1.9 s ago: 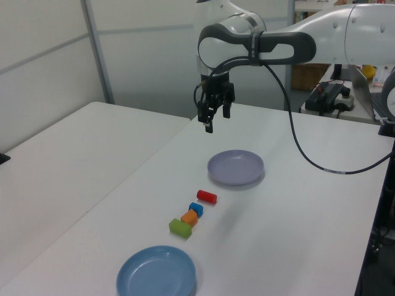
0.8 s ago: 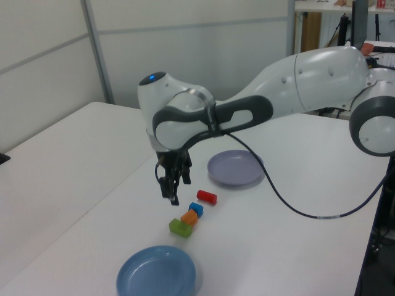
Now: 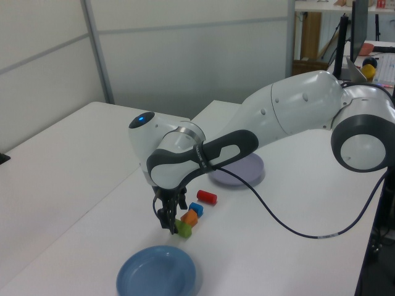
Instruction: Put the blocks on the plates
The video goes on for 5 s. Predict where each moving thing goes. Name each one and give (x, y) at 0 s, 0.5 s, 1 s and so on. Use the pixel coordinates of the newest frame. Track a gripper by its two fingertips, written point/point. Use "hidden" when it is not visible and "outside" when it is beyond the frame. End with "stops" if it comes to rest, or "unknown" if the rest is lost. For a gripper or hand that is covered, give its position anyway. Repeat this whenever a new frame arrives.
green block: (180, 228) (181, 229) (179, 227) (165, 226) (153, 249) (148, 273) stops
blue block: (196, 210) (196, 210) (196, 210) (196, 210) hidden hidden (196, 210) (196, 210) (196, 210) (197, 210) (207, 203)
red cylinder block: (207, 197) (207, 197) (207, 197) (207, 197) hidden hidden (207, 197) (207, 197) (207, 197) (207, 197) (215, 189)
gripper: (185, 209)/(176, 231) (181, 217)/(174, 237) (182, 225)/(179, 235) (170, 215)/(167, 223) (153, 245)/(151, 255) (149, 268)/(147, 280) (160, 230)/(155, 257) (190, 197)/(183, 220) (196, 205)/(189, 228) (196, 208)/(189, 230) (195, 216)/(191, 237)

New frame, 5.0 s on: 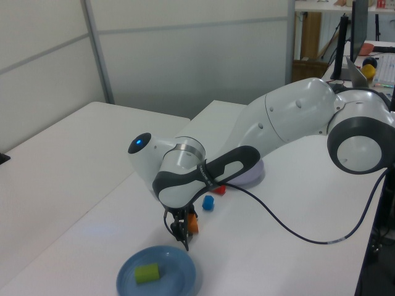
green block: (147, 274) (147, 274) (147, 274) (147, 274) (147, 274) (146, 270) (151, 253) (152, 248) stops
orange block: (192, 224) (191, 225) (177, 231) (169, 239) (167, 240) (168, 240) (170, 236) (171, 233) stops
blue plate: (156, 276) (156, 276) (156, 276) (156, 276) (156, 276) (154, 274) (151, 262) (153, 261) (156, 262) (161, 265) (162, 266)
gripper: (195, 217)/(191, 237) (193, 220)/(190, 235) (179, 219)/(176, 234) (170, 229)/(168, 241) (171, 225)/(168, 245) (168, 220)/(163, 245) (172, 219)/(167, 245) (172, 224)/(169, 242) (170, 224)/(167, 239) (165, 217)/(161, 232) (166, 215)/(163, 230)

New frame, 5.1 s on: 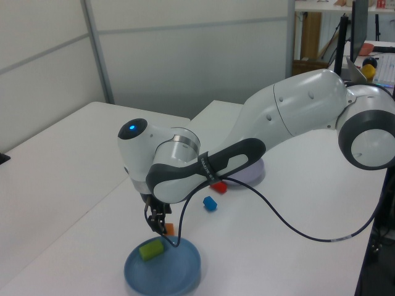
orange block: (169, 231) (169, 231) (169, 231) (172, 232) (189, 233) (189, 233) (189, 233) (189, 233) (189, 233) (183, 228) (171, 236)
gripper: (168, 214)/(164, 231) (173, 207)/(167, 231) (165, 208)/(157, 231) (168, 209)/(160, 232) (197, 202)/(193, 226) (202, 190)/(201, 212) (190, 203)/(200, 223) (191, 223)/(204, 239) (194, 228)/(199, 235) (191, 224)/(196, 231) (177, 226)/(182, 233)

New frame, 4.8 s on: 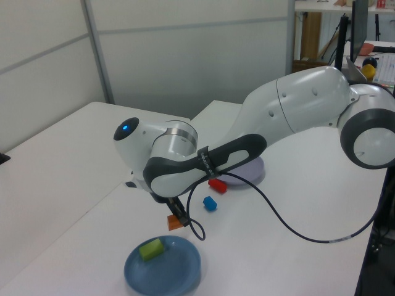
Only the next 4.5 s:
orange block: (177, 222) (161, 262) stops
blue block: (210, 203) (210, 203) (210, 203) (210, 203) (210, 203) (210, 203) (210, 201) (212, 190) (229, 162) (237, 170)
gripper: (183, 217)/(187, 224) (169, 253)/(173, 261) (168, 248)/(175, 265) (181, 204)/(188, 226) (202, 189)/(207, 210) (205, 188)/(209, 209) (209, 197)/(211, 207) (209, 189)/(210, 197) (232, 157)/(231, 165) (238, 162)/(237, 175)

